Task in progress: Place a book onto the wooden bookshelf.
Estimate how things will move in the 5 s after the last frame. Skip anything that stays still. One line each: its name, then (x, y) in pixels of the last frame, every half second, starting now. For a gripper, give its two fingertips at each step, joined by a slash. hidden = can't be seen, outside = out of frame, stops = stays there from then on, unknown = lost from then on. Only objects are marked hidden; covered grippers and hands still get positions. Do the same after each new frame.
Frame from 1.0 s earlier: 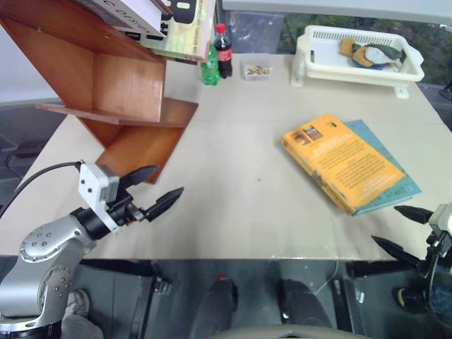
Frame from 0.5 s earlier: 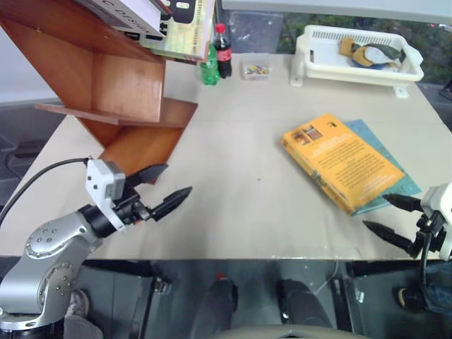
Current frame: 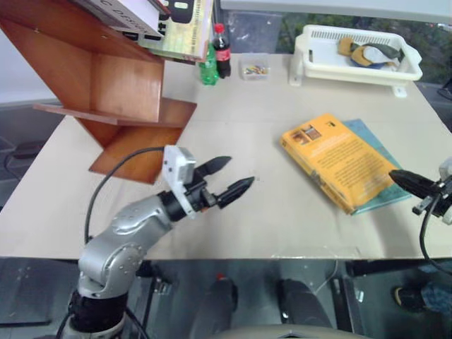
yellow book: (340, 161) (339, 161) (339, 162) (331, 164) (321, 163) (316, 163) (311, 162) (313, 162) (313, 162) (292, 145) (265, 124)
teal book: (359, 165) (358, 165) (358, 165) (352, 166) (341, 166) (337, 167) (332, 168) (334, 169) stops
left gripper: (232, 157)/(255, 177) (245, 165)/(267, 183) (242, 168)/(263, 186) (237, 169)/(260, 188) (238, 168)/(260, 187) (252, 163)/(261, 175) (266, 159)/(262, 163) (287, 157)/(280, 168) (296, 154)/(289, 167) (266, 141)/(264, 153) (230, 124)/(233, 137)
right gripper: (392, 170)/(388, 174) (400, 145)/(391, 151) (389, 148)/(385, 158) (384, 147)/(381, 158) (379, 162)/(377, 176) (379, 171)/(368, 191) (379, 179)/(359, 207) (369, 186)/(345, 216) (374, 190)/(347, 218) (361, 181)/(337, 209) (343, 168)/(323, 197)

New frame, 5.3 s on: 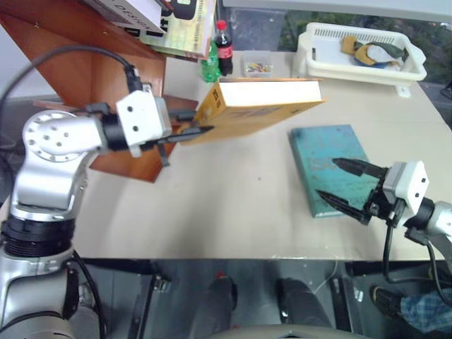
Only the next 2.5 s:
yellow book: (249, 111) (187, 97) (106, 105) (82, 109) (72, 116) (77, 118)
teal book: (336, 169) (333, 167) (328, 165) (319, 164) stops
left gripper: (208, 113)/(215, 127) (155, 81)/(155, 100) (60, 89)/(60, 109) (42, 97)/(42, 116) (13, 91)/(11, 117) (83, 56)/(112, 104)
right gripper: (332, 160)/(315, 190) (317, 151)/(305, 183) (303, 140)/(292, 172) (294, 130)/(283, 167) (289, 128)/(279, 165) (291, 131)/(283, 167)

